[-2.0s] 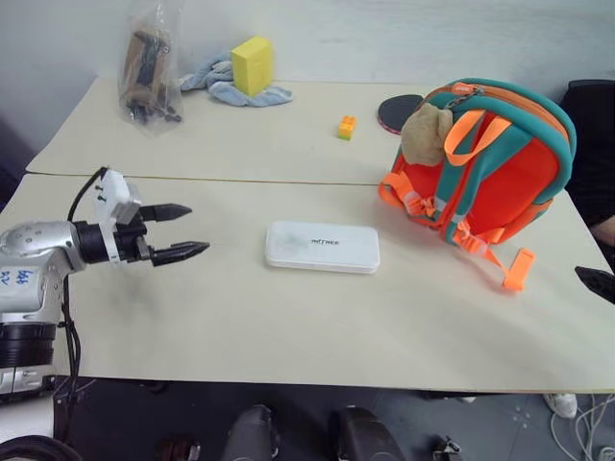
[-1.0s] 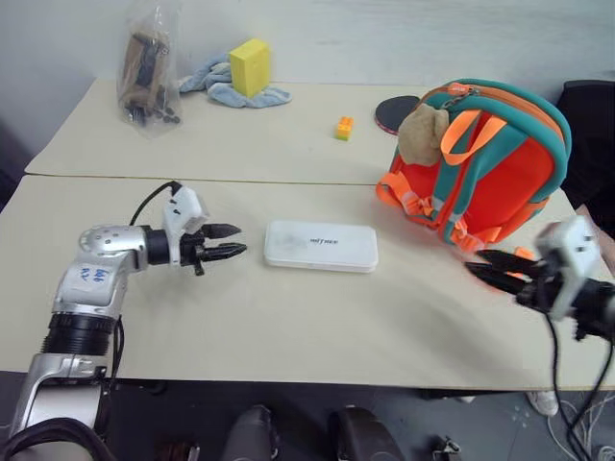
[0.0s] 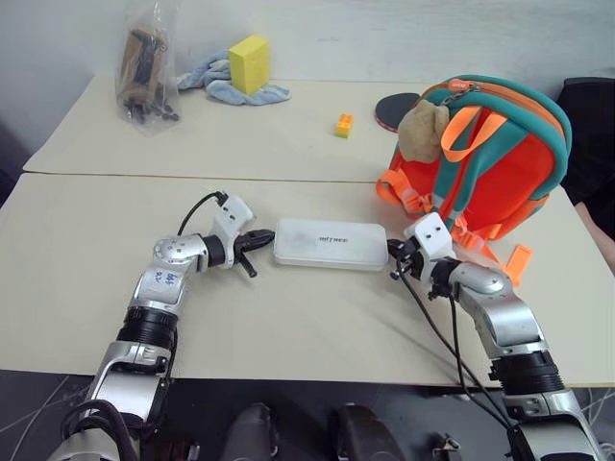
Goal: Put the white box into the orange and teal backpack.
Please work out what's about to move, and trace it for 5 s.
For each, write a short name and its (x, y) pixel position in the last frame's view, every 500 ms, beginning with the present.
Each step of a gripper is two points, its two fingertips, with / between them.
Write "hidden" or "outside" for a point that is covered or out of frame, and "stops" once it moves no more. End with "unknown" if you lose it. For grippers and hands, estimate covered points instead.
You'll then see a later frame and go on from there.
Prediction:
white box: (331, 244) (331, 247) (330, 258) (329, 268) (327, 277) (326, 277) (332, 274) (333, 268) (336, 252) (306, 179) (277, 176)
beige plush keychain: (423, 133) (423, 133) (423, 133) (423, 133) (423, 133) (423, 133) (423, 133) (423, 133) (423, 133) (423, 133) (415, 121)
left gripper: (275, 233)/(275, 236) (266, 267)/(266, 270) (267, 265)/(267, 267) (268, 262)/(268, 265) (263, 263)/(263, 265) (261, 257)/(265, 255) (279, 265)/(286, 262) (293, 264)/(299, 261) (304, 254)/(309, 250) (278, 196)/(283, 189) (256, 194)/(259, 187)
right gripper: (385, 245)/(387, 242) (383, 280)/(385, 278) (386, 284)/(388, 281) (388, 287)/(390, 284) (392, 290)/(393, 287) (398, 285)/(399, 283) (391, 290)/(392, 288) (391, 292)/(393, 289) (398, 293)/(403, 284) (479, 204)/(524, 192) (413, 156)/(442, 154)

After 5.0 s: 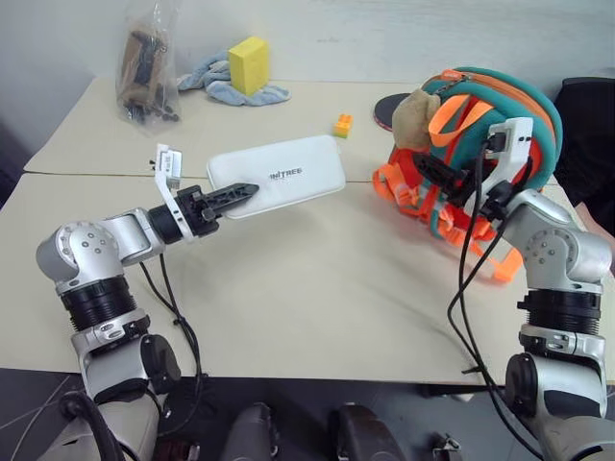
white box: (277, 176) (265, 158) (316, 140) (304, 151) (316, 177) (337, 182) (330, 126) (324, 134) (327, 157) (338, 198) hidden
orange and teal backpack: (475, 157) (460, 175) (447, 232) (451, 243) (452, 240) (452, 255) (454, 244) (460, 242) (467, 241) (473, 238) (457, 254)
beige plush keychain: (415, 121) (383, 160) (384, 221) (398, 236) (390, 227) (383, 242) (387, 231) (399, 232) (409, 231) (417, 228) (376, 250)
left gripper: (256, 194)/(259, 187) (248, 179)/(252, 172) (269, 171)/(274, 164) (256, 172)/(259, 168) (278, 187)/(282, 191) (291, 186)/(295, 193) (268, 142)/(273, 139) (270, 153)/(275, 150) (281, 170)/(285, 171) (300, 200)/(303, 206) (389, 253)/(387, 261)
right gripper: (413, 156)/(442, 154) (396, 200)/(411, 195) (431, 254)/(443, 249) (455, 266)/(465, 261) (445, 262)/(456, 257) (424, 274)/(436, 268) (436, 270)/(447, 264) (452, 269)/(463, 264) (467, 258)/(477, 254) (473, 241)/(483, 238) (423, 272)/(435, 267)

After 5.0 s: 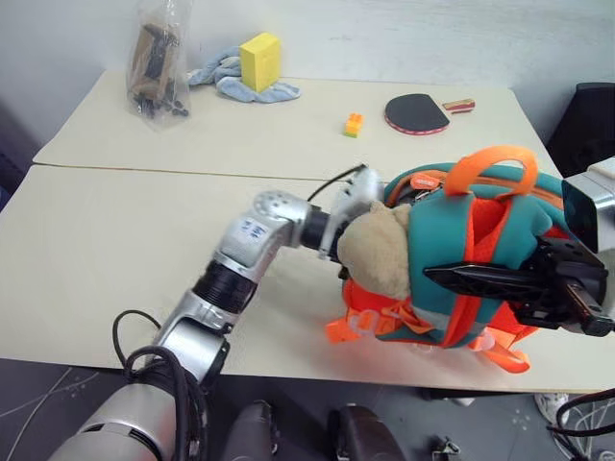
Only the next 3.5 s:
orange and teal backpack: (457, 254) (444, 261) (445, 256) (446, 254) (444, 254) (444, 250) stops
beige plush keychain: (376, 250) (366, 253) (370, 241) (357, 221) (323, 192) (302, 233) (305, 284) (289, 279)
left gripper: (389, 253)/(387, 261) (344, 203)/(336, 244) (366, 207)/(359, 261) (355, 195)/(352, 240) (318, 175)/(315, 200) (297, 219)/(294, 236) (298, 268)/(297, 289) (279, 258)/(279, 287)
right gripper: (423, 272)/(435, 267) (414, 290)/(427, 284) (414, 281)/(427, 276) (417, 281)/(429, 276) (421, 285)/(433, 280) (429, 282)/(441, 278) (445, 292)/(458, 279) (467, 318)/(482, 291)

